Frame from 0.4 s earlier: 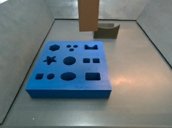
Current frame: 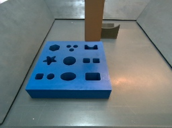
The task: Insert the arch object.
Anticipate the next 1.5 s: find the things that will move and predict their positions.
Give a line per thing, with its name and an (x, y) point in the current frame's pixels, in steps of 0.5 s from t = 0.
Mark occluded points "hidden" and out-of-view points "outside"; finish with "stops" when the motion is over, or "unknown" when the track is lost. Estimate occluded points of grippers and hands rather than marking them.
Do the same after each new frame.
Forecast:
brown arch-shaped block: (94, 15) (92, 26) stops

